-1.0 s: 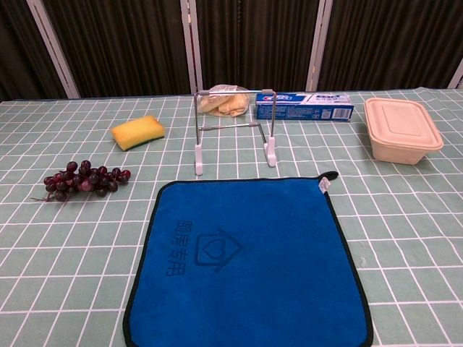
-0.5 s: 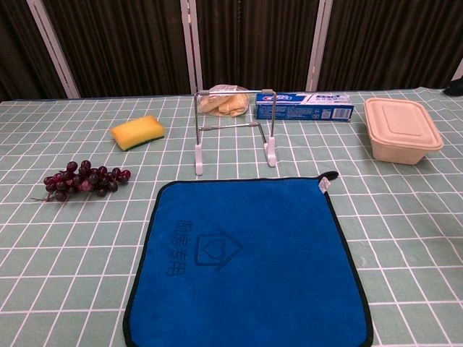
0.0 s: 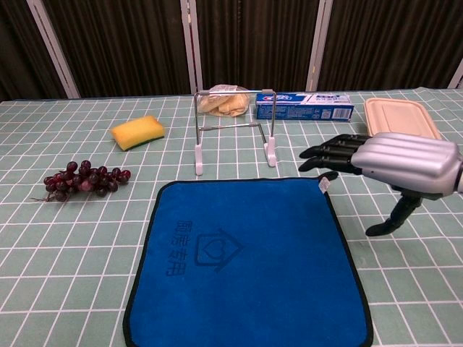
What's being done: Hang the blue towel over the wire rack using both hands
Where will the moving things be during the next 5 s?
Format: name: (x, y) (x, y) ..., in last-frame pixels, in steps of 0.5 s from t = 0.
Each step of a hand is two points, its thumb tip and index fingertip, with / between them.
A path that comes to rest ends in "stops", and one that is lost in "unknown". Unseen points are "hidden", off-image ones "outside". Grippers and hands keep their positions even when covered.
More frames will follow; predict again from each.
blue towel: (247, 263) (247, 263) (247, 263) (241, 263) (238, 263) (235, 263) stops
left robot hand: outside outside outside outside outside (14, 230)/(69, 157) (66, 244)/(115, 193) (112, 252)/(156, 214) (138, 254)/(180, 219) (152, 254)/(192, 226) (161, 250)/(188, 233)
right robot hand: (367, 233)/(300, 169) (347, 248)/(284, 202) (341, 244)/(279, 200) (317, 233)/(282, 215) (308, 228)/(293, 222) (301, 222)/(293, 221) (298, 214)/(290, 214) (298, 211)/(290, 210) stops

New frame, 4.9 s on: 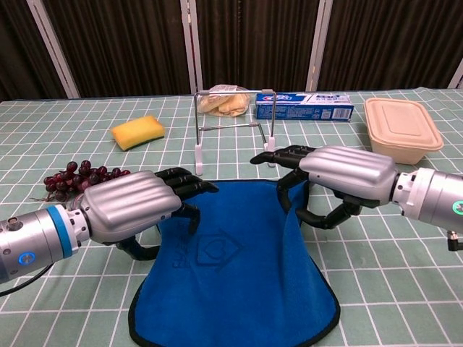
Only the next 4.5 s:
blue towel: (232, 263) (231, 262) (224, 202) (216, 110) (220, 72) (221, 54) (225, 85) (227, 108) (226, 117) (229, 127)
left robot hand: (161, 251)/(191, 233) (161, 247)/(174, 236) (138, 166)/(155, 150) (132, 66)/(146, 47) (143, 32)/(154, 18) (146, 20)/(156, 7) (150, 56)/(161, 42) (156, 85)/(164, 70) (158, 93)/(166, 79) (156, 104)/(166, 36)
right robot hand: (296, 212)/(288, 212) (297, 206)/(289, 205) (302, 134)/(292, 132) (281, 44)/(271, 42) (276, 17)/(265, 16) (274, 7)/(262, 5) (288, 40)/(275, 32) (295, 65)/(282, 53) (293, 76)/(280, 63) (291, 90)/(272, 47)

